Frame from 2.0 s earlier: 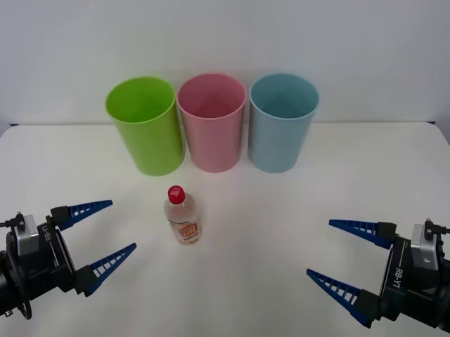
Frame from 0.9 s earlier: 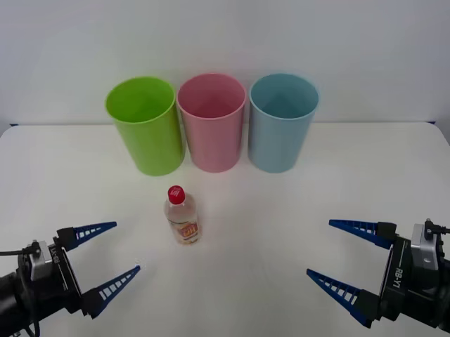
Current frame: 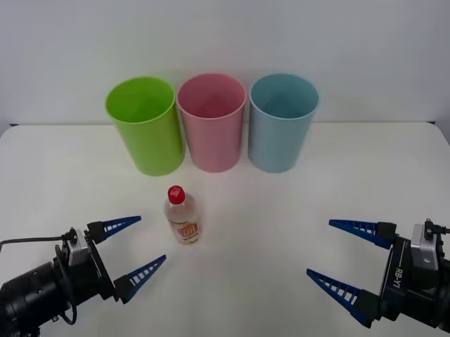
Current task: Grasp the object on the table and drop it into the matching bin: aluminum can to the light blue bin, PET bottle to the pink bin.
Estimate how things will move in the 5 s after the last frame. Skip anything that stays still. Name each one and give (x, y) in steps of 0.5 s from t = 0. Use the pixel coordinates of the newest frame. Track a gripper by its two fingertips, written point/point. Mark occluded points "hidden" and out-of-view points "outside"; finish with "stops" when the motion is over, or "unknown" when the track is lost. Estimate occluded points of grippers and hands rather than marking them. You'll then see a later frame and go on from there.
clear PET bottle with red cap: (182, 216) (182, 216) (182, 216) (182, 216) (182, 216) (182, 216) (182, 215) (180, 204) (179, 192) (181, 151) (182, 109)
robot's left gripper: (163, 257)/(141, 221) (175, 243)/(152, 210) (178, 237)/(156, 205) (183, 241)/(161, 208) (199, 232)/(176, 201) (204, 226)/(181, 196) (200, 219)/(187, 202) (199, 218)/(191, 206) (197, 197)/(190, 187) (199, 154)/(191, 146) (201, 115)/(192, 106)

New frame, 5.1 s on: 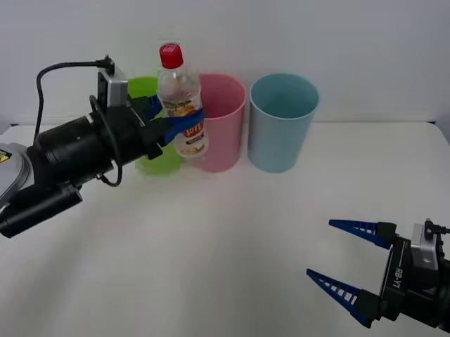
clear PET bottle with red cap: (182, 104) (192, 67) (194, 55) (202, 50) (207, 60) (212, 131) (219, 122) (209, 127) (215, 131) stops
robot's left gripper: (201, 107)/(193, 98) (212, 63)/(203, 56) (208, 52)/(198, 46) (217, 47)/(207, 42) (224, 48)/(206, 40) (235, 52)/(200, 36) (239, 54)/(206, 37) (213, 75)/(186, 52) (158, 132)/(139, 101) (134, 189)/(117, 156) (132, 236)/(114, 200)

